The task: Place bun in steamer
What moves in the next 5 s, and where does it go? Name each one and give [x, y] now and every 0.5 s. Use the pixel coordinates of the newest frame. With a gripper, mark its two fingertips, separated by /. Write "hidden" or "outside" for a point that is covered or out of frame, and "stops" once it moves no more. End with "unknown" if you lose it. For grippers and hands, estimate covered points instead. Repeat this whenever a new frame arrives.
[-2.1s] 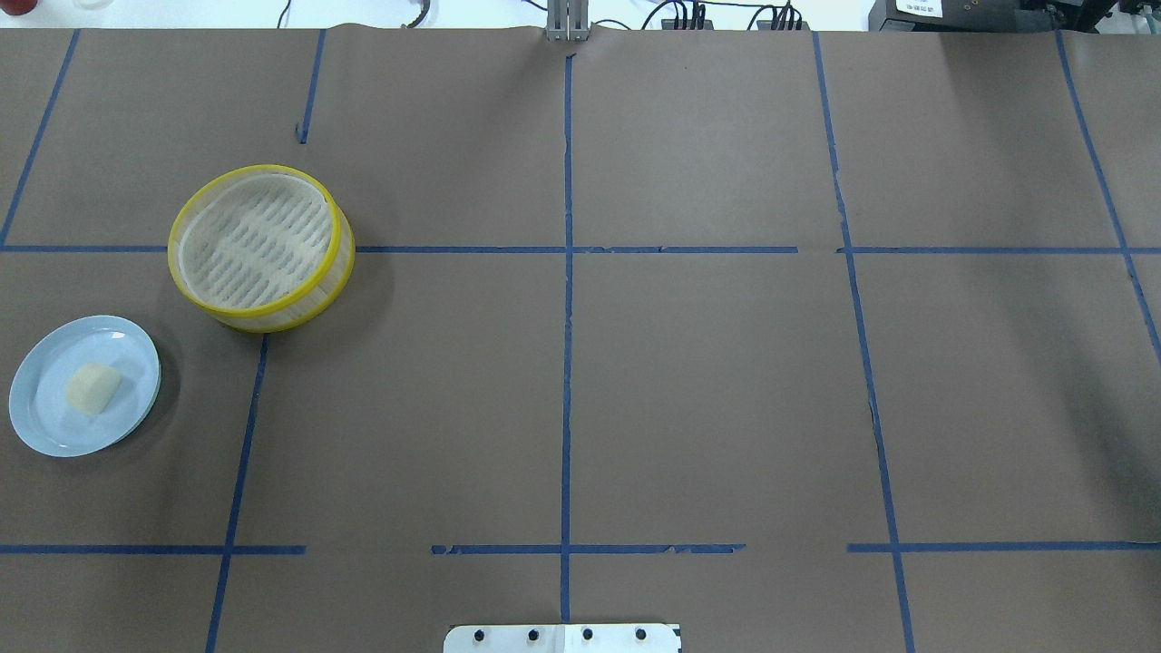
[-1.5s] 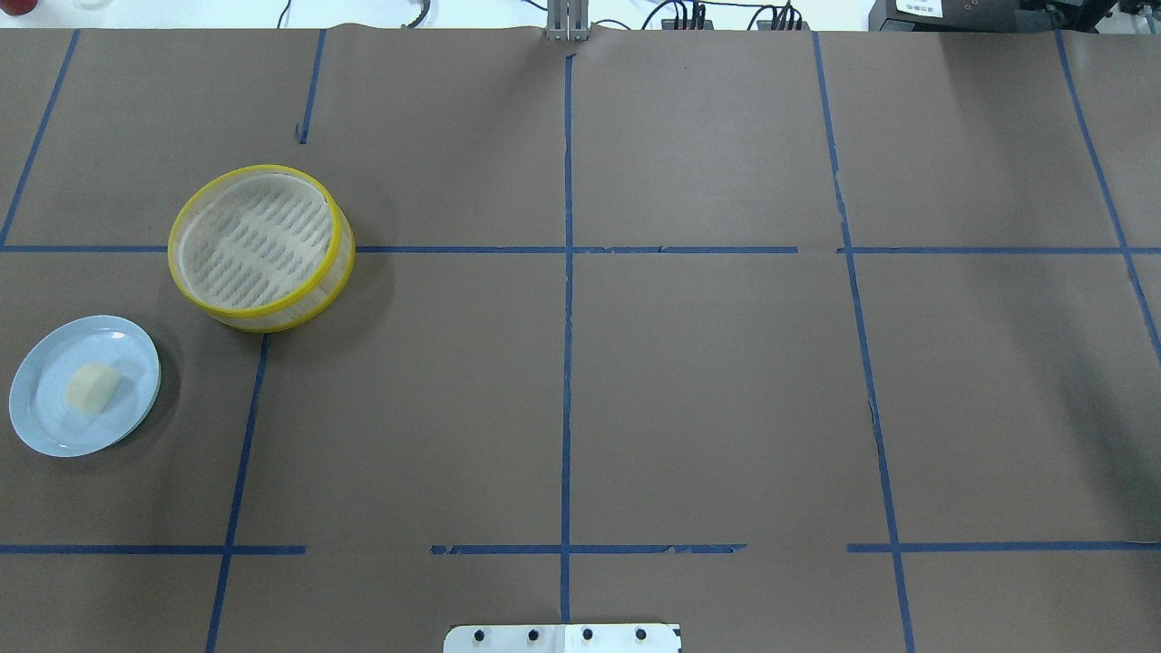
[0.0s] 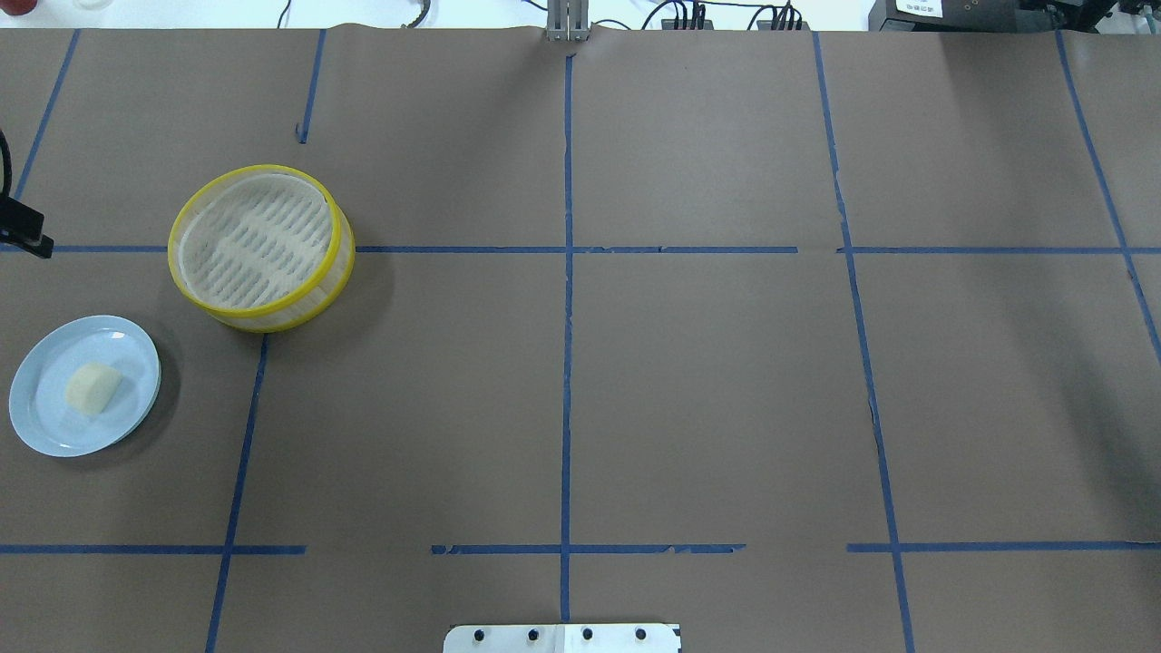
white steamed bun: [93, 386] [93, 386] [93, 386] [93, 386] [93, 386] [93, 386] [94, 387] [96, 388] [96, 387] [84, 375] [66, 294]
robot's left gripper: outside/[51, 265] outside/[68, 338] [19, 366]/[92, 365] [40, 371]/[111, 372] [50, 380]/[119, 384] [50, 385]/[118, 392] [59, 388]/[114, 394] [80, 392]/[103, 394] [86, 389]/[100, 391] [75, 383]/[90, 385] [27, 300]/[45, 303]

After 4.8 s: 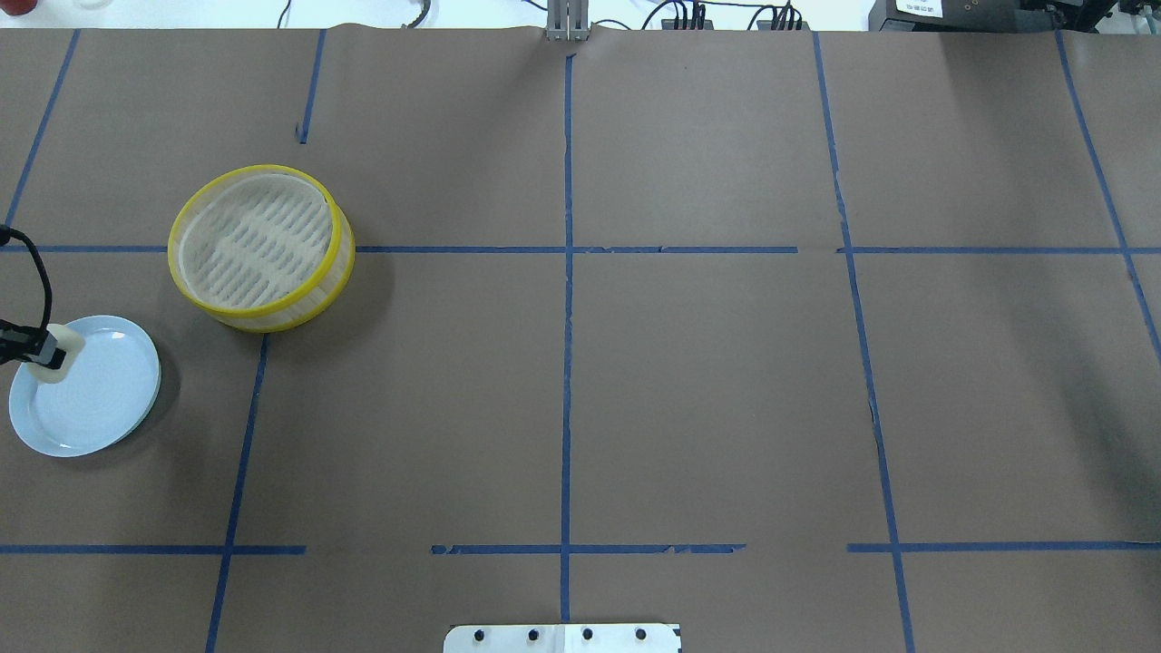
white steamed bun: [56, 354] [79, 213] [186, 203] [257, 223] [263, 239] [263, 249] stops
robot's left gripper: [41, 353]/[58, 355] [52, 219]/[71, 222] [181, 182]/[199, 185] [251, 229]/[267, 231] [251, 241]/[268, 244] [243, 242]/[270, 245] [221, 234]/[286, 242] [180, 177]/[250, 184] outside/[36, 103] outside outside

